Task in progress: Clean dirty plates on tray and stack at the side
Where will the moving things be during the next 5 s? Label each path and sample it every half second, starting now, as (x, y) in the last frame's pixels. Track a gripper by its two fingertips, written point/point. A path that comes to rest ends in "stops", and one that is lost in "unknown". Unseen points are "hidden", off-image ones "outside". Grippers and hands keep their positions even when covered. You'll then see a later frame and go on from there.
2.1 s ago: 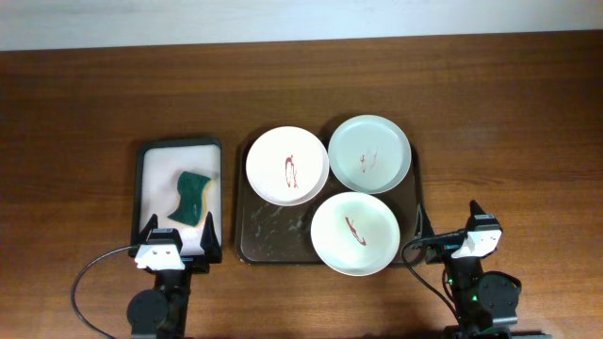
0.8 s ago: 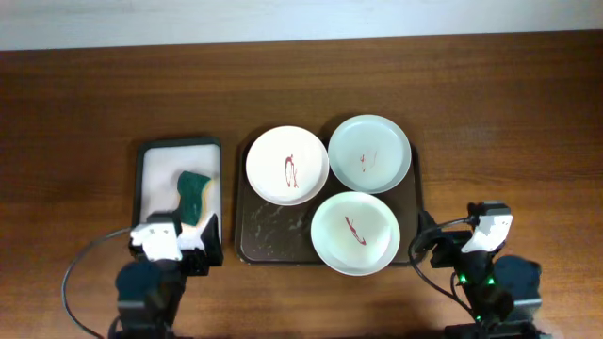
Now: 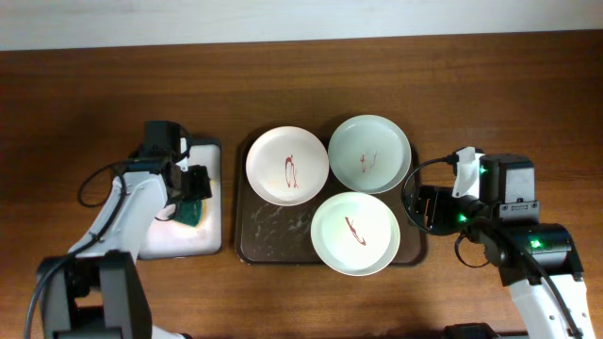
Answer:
green and yellow sponge: (192, 198) (194, 200) (197, 201) (206, 200) (216, 198) (201, 151) (197, 130) (220, 164) (266, 196) (345, 214) (344, 216)
cream white plate: (355, 234) (355, 234) (355, 234) (353, 233) (351, 233) (350, 232) (347, 229) (343, 225) stops
pale blue-green plate: (369, 154) (369, 154) (369, 154) (369, 154) (369, 154) (370, 153) (371, 151) (374, 146) stops
small tray of soapy foam: (179, 199) (179, 199) (179, 199) (184, 198) (190, 198) stops
robot's left gripper: (173, 192)/(203, 186) (190, 200)/(191, 200) (197, 198)/(197, 198) (197, 187)/(197, 187) (218, 192)/(218, 192) (203, 153)/(203, 153) (176, 121)/(176, 121) (194, 183)/(194, 183) (278, 182)/(278, 182) (351, 208)/(351, 208) (333, 206)/(333, 206)
robot's right gripper: (404, 196)/(449, 199) (404, 195)/(449, 198) (395, 210)/(413, 212) (386, 220)/(389, 220) (386, 220)/(388, 220) (386, 219)/(388, 220) (386, 219)/(388, 220) (384, 223)/(384, 223) (379, 225)/(379, 225) stops

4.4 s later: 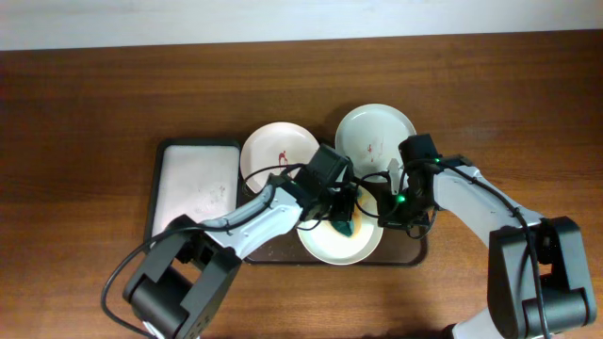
green and yellow sponge: (346, 214) (345, 216) (343, 218) (325, 218) (273, 193) (211, 189) (204, 197) stops
cream white plate: (340, 222) (339, 222) (339, 222) (337, 222) (335, 222) (333, 219) (352, 208) (346, 190) (337, 166) (400, 173) (463, 179)
robot's left gripper: (349, 208)/(349, 208) (343, 210)/(343, 210) (324, 202)/(324, 202) (323, 216)/(323, 216) (263, 186)/(263, 186) (202, 187)/(202, 187) (199, 193)/(199, 193) stops
robot's right gripper: (379, 225)/(380, 225) (380, 225)/(380, 225) (378, 225)/(378, 225) (378, 225)/(378, 225) (374, 225)/(382, 226) (369, 228)/(369, 228) (398, 203)/(398, 203) (369, 178)/(369, 178) (371, 164)/(371, 164) (493, 169)/(493, 169) (494, 179)/(510, 195)

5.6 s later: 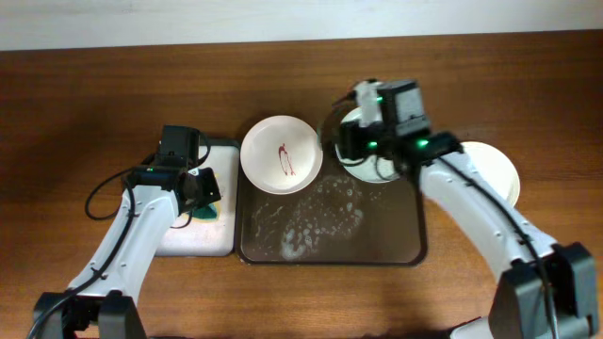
green and yellow sponge: (204, 197) (204, 197) (204, 197) (276, 207) (304, 205) (281, 193) (294, 190) (275, 191) (245, 182) (206, 188) (209, 196)
pale pink plate: (282, 154) (282, 154) (294, 202) (296, 213) (294, 201) (294, 202) (294, 204) (293, 207) (295, 207) (307, 197) (332, 169)
robot's left gripper: (199, 193)/(199, 193) (199, 193)/(199, 193) (199, 193)/(199, 193) (273, 201)/(273, 201) (300, 204)/(300, 204) (280, 189)/(280, 189) (301, 184)/(301, 184) (269, 200)/(269, 200) (238, 179)/(238, 179) (199, 189)/(199, 189) (203, 192)/(203, 192)
robot's right gripper: (333, 133)/(359, 126) (305, 148)/(322, 141) (331, 191)/(331, 191) (333, 203)/(333, 203) (333, 203)/(334, 203) (334, 206)/(334, 206) (334, 207)/(334, 207) (334, 209)/(334, 210) (334, 208)/(337, 208) (355, 191)/(355, 191) (368, 163)/(368, 163)

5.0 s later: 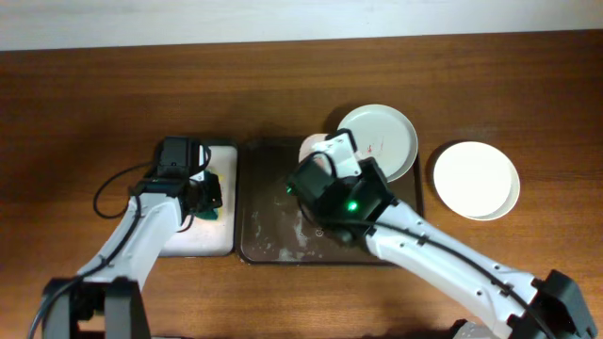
green and yellow sponge: (209, 196) (211, 200) (216, 202) (215, 195) (214, 195) (213, 189) (211, 181) (211, 179) (215, 171) (220, 163) (227, 155)
pale pink plate: (332, 169) (337, 153) (338, 146) (433, 133) (459, 161) (475, 178) stops
pale blue-green plate: (376, 143) (376, 143) (376, 143) (376, 143) (376, 143) (376, 143) (376, 143) (366, 153) (340, 178) (325, 193) (324, 193)
robot's left gripper: (203, 192)/(203, 192) (208, 196)/(208, 196) (214, 198)/(214, 198) (215, 191)/(215, 191) (213, 194)/(213, 194) (216, 193)/(216, 193) (209, 176)/(209, 176) (209, 176)/(209, 176) (210, 175)/(210, 175) (192, 146)/(192, 146) (167, 139)/(167, 139)
robot's right gripper: (368, 163)/(368, 163) (367, 151)/(368, 151) (367, 146)/(367, 146) (476, 146)/(476, 146) (502, 189)/(513, 198) (433, 150)/(447, 155) (409, 128)/(427, 130) (411, 142)/(412, 142) (378, 176)/(379, 176) (363, 190)/(363, 190) (363, 188)/(363, 188)

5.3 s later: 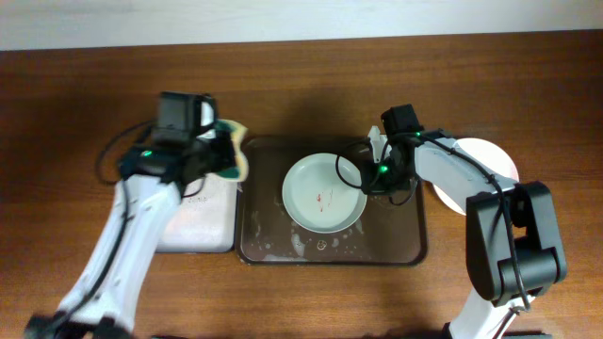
green and yellow sponge: (231, 151) (336, 184) (311, 201) (298, 174) (309, 199) (317, 202) (310, 199) (278, 176) (213, 179) (214, 189) (215, 186)
pale blue-green plate: (324, 193) (319, 199) (317, 206) (316, 204) (317, 203) (318, 202) (318, 202) (318, 201) (318, 201) (347, 186) (365, 167)
robot's left gripper: (228, 149)/(228, 149) (335, 179)/(335, 179) (309, 201)/(309, 201) (296, 169)/(296, 169) (313, 208)/(313, 208) (298, 180)/(298, 180) (315, 202)/(315, 202) (271, 169)/(271, 169) (210, 172)/(210, 172) (189, 193)/(231, 186) (178, 169)/(224, 158)
robot's right gripper: (363, 189)/(363, 189) (357, 197)/(357, 197) (356, 199)/(356, 199) (356, 199)/(356, 199) (357, 199)/(357, 199) (357, 200)/(357, 200) (358, 200)/(358, 200) (356, 200)/(364, 201) (357, 202)/(357, 202) (387, 181)/(387, 181) (402, 155)/(402, 155)

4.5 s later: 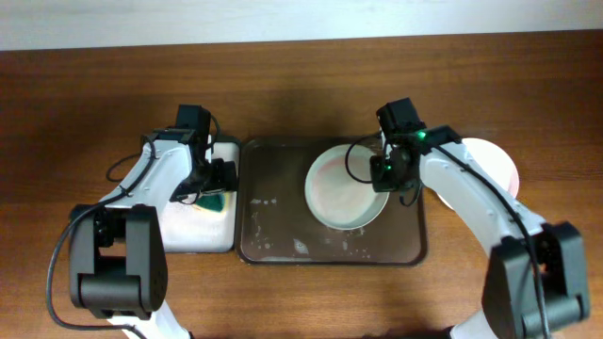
pale blue-green plate: (347, 186) (365, 167) (340, 168) (341, 164) (378, 147) (462, 157) (476, 174) stops
robot's left gripper: (189, 193)/(231, 186) (178, 169)/(224, 158) (178, 169)/(224, 158) (178, 170)/(224, 159) (178, 171)/(224, 160) (178, 172)/(224, 160) (178, 170)/(224, 159) (176, 212)/(224, 201) (179, 216)/(230, 211) (166, 227)/(219, 223) (166, 227)/(219, 223)
robot's right gripper: (387, 181)/(387, 181) (402, 155)/(402, 155) (374, 155)/(374, 155) (374, 151)/(374, 151) (407, 146)/(407, 146) (512, 178)/(513, 178) (462, 167)/(483, 183) (391, 217)/(434, 221) (426, 212)/(478, 209) (435, 221)/(490, 217) (430, 215)/(484, 206)

